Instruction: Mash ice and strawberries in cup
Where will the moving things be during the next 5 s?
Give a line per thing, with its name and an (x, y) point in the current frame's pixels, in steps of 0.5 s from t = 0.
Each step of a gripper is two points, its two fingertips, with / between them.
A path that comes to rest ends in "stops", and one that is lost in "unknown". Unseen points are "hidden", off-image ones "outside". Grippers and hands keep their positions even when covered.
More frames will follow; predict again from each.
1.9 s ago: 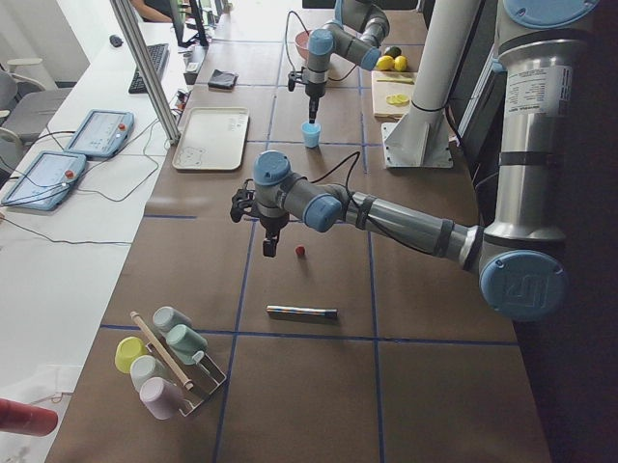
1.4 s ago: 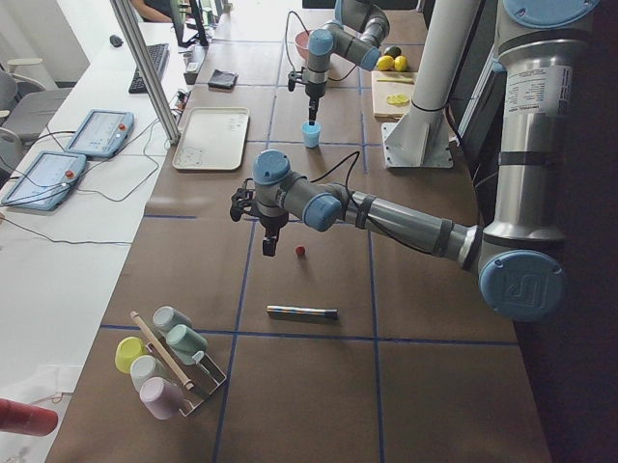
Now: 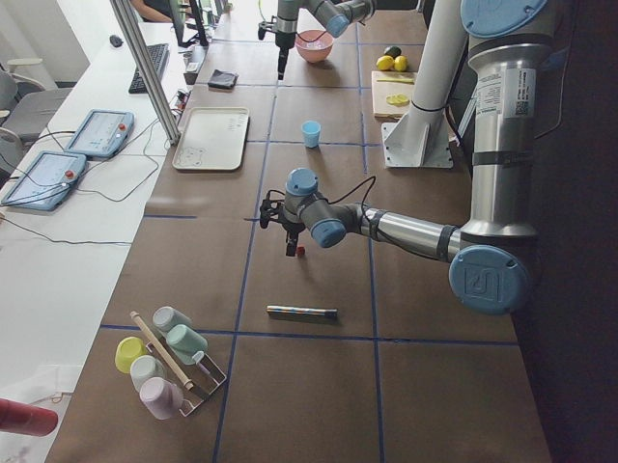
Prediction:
robot's left gripper: (289, 254)/(292, 230) (292, 260)/(295, 236) (296, 259)/(298, 235) (297, 258)/(299, 236) (298, 253)/(299, 245) (301, 233)/(301, 226) (299, 170)/(299, 163) (299, 121)/(298, 115) (309, 120)/(308, 114) (308, 123)/(307, 116) (308, 128)/(307, 111)
robot's right gripper: (280, 79)/(283, 68) (274, 54)/(277, 44) (275, 49)/(277, 40) (275, 48)/(277, 39) (274, 46)/(276, 36) (275, 31)/(275, 21) (288, 8)/outside (297, 2)/outside stops

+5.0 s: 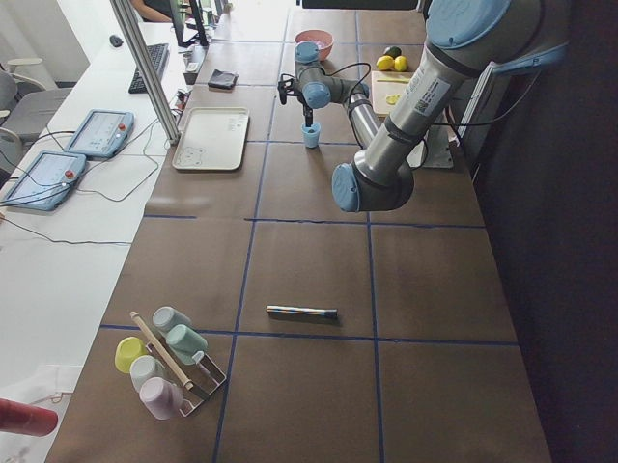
robot's left gripper: (308, 128)/(307, 111) (304, 129)/(303, 111) (294, 145)/(295, 127) (283, 177)/(288, 158) (279, 236)/(288, 215) (289, 290)/(297, 265) (286, 316)/(288, 289) (283, 321)/(285, 293) (285, 325)/(286, 298) (287, 325)/(288, 299) (288, 320)/(289, 305)

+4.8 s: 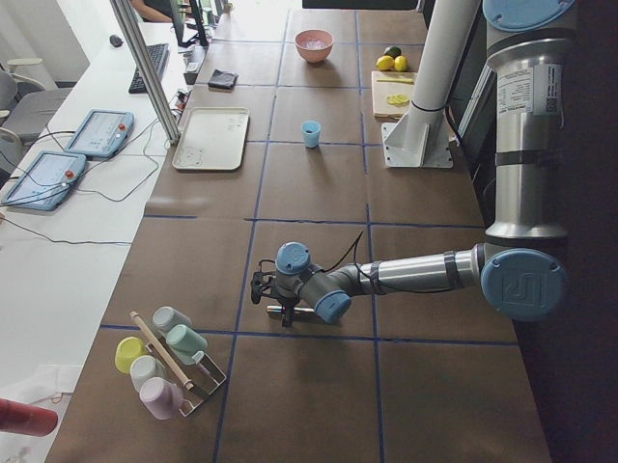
steel muddler with black tip: (302, 313) (302, 299) (286, 252) (277, 192) (276, 139) (288, 124) (296, 110) (300, 99) stops
robot's left gripper: (287, 322)/(288, 302) (287, 309)/(288, 300) (274, 259)/(276, 251) (249, 183)/(253, 176) (261, 132)/(265, 127) (277, 108)/(281, 103) (289, 100)/(294, 96) (291, 89)/(296, 85) (290, 87)/(295, 82) (289, 85)/(294, 81) (290, 91)/(294, 86)

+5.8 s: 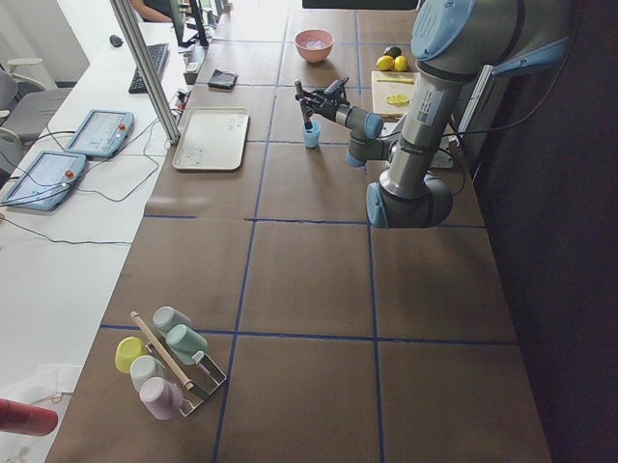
steel muddler with black tip: (303, 105) (306, 107) (307, 110) (308, 112) (307, 108) (306, 100) (297, 104) (285, 112) (272, 119) (265, 154) (264, 201)
robot's left gripper: (296, 97)/(300, 93) (298, 99)/(302, 95) (299, 101)/(304, 97) (301, 104)/(305, 100) (301, 104)/(305, 100) (299, 95)/(303, 91) (294, 75)/(298, 71) (278, 80)/(283, 75) (258, 109)/(262, 103) (249, 158)/(252, 151) (252, 208)/(253, 200)

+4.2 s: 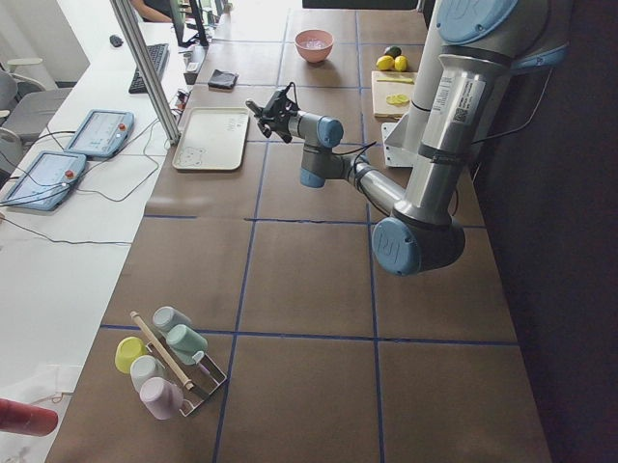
steel muddler with black tip: (268, 122) (263, 170) (268, 215) (280, 259) (291, 299) (294, 305) (297, 310) stops
robot's left gripper: (255, 120)/(259, 114) (246, 176)/(249, 168) (257, 224)/(257, 216) (267, 276)/(268, 267) (278, 309)/(278, 300) (278, 314)/(279, 306) (282, 313)/(283, 304) (281, 326)/(285, 301) (286, 321)/(291, 293) (276, 321)/(286, 292) (274, 333)/(285, 300)

